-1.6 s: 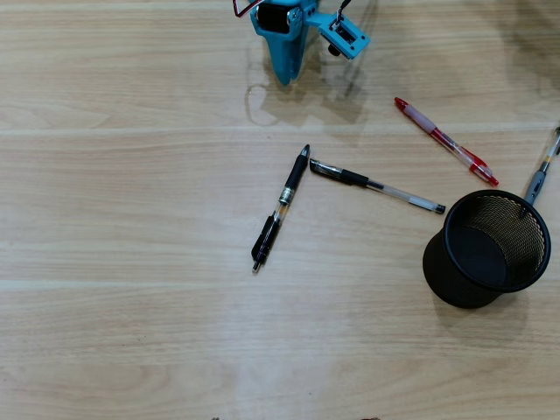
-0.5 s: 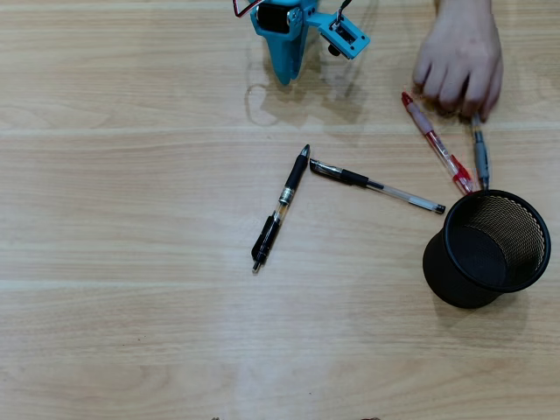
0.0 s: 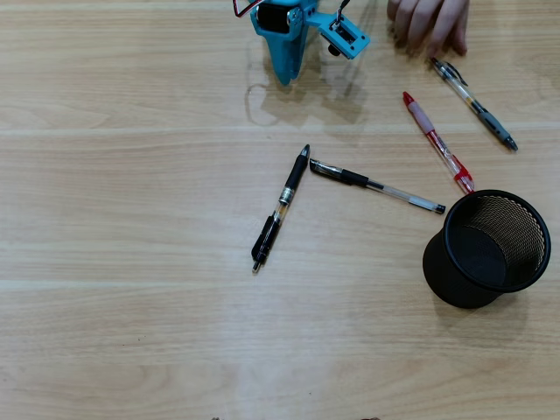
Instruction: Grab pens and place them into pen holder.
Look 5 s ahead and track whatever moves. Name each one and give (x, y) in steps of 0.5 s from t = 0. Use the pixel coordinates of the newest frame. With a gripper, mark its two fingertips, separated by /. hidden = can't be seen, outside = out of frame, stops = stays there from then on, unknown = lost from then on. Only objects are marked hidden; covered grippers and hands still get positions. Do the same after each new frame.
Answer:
black retractable pen: (281, 208) (281, 208) (281, 208) (281, 208) (281, 208) (281, 208) (282, 210) (364, 198) (501, 187) (535, 210) (503, 255)
gripper: (294, 77)/(290, 81) (294, 77)/(290, 81) (286, 77)/(282, 81) (292, 70)/(287, 74) (284, 135)/(249, 150) (308, 183)/(275, 192) (309, 201)/(282, 207) (291, 209)/(285, 211) outside/(557, 188) (529, 207)/(522, 211) (531, 190)/(515, 198)

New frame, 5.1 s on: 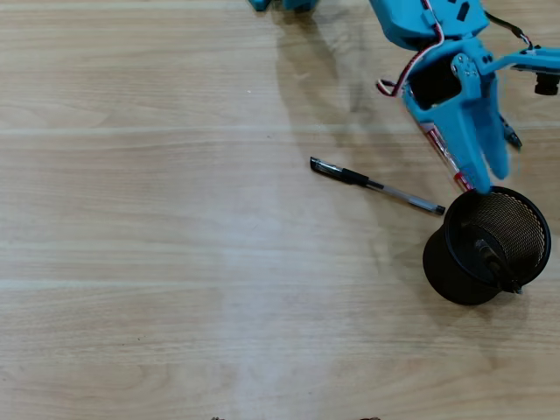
clear pen with black cap: (377, 186) (368, 180) (367, 180) (367, 180) (367, 180) (334, 166) (473, 202) (535, 242) (515, 260) stops
gripper: (512, 183)/(501, 190) (357, 139)/(358, 158) (360, 152)/(360, 170) (366, 158)/(367, 169) (370, 174)/(373, 189) (343, 165)/(342, 170) (492, 179)/(487, 181) (548, 239)/(543, 241) outside/(546, 219) (411, 74)/(388, 84) (452, 119)/(433, 131)

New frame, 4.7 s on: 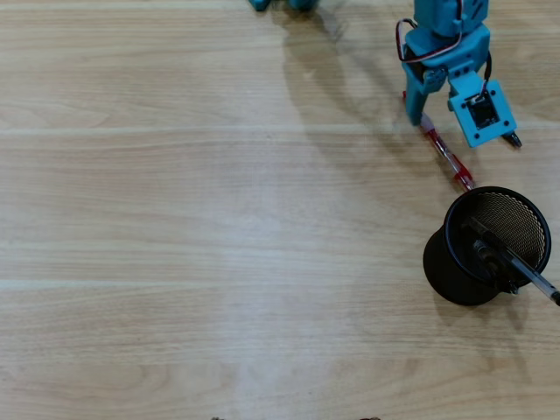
black retractable pen: (494, 265) (494, 265) (494, 265) (494, 265) (494, 265) (494, 265) (494, 265) (493, 264) (489, 262) (485, 260) (482, 260)
clear pen with black cap: (515, 260) (515, 260) (515, 260) (515, 260) (515, 260) (515, 260) (515, 260) (512, 259) (502, 257) (493, 255) (490, 255)
red pen: (438, 143) (431, 135) (425, 127) (450, 117) (523, 111) (558, 153) (549, 205) (522, 213) (493, 204) (474, 203) (479, 217)
gripper: (451, 111)/(430, 123) (438, 115)/(420, 125) (428, 114)/(423, 117) (405, 49)/(399, 52) (552, 97)/(547, 100) outside (558, 203)/(552, 207) (484, 168)/(482, 172) (458, 151)/(457, 155) (441, 156)/(438, 171) (478, 141)/(482, 155)

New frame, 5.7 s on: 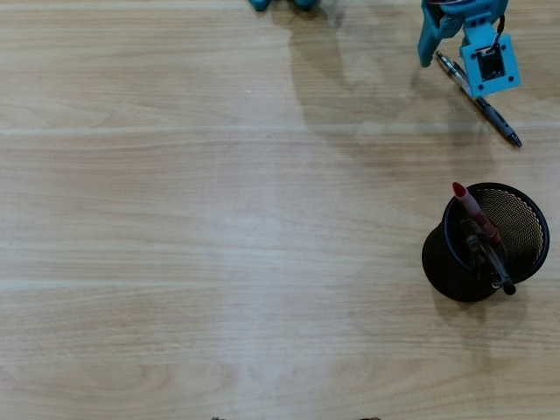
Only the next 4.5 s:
pen with grey grip: (479, 99) (479, 99) (497, 89) (517, 136) (537, 182) (520, 231) (490, 251) stops
gripper: (464, 54)/(441, 64) (495, 80)/(475, 92) (485, 86)/(481, 88) outside outside (542, 227)/(535, 231) (537, 224)/(519, 233) (434, 103)/(435, 110) (331, 62)/(332, 67) (329, 63)/(329, 63)

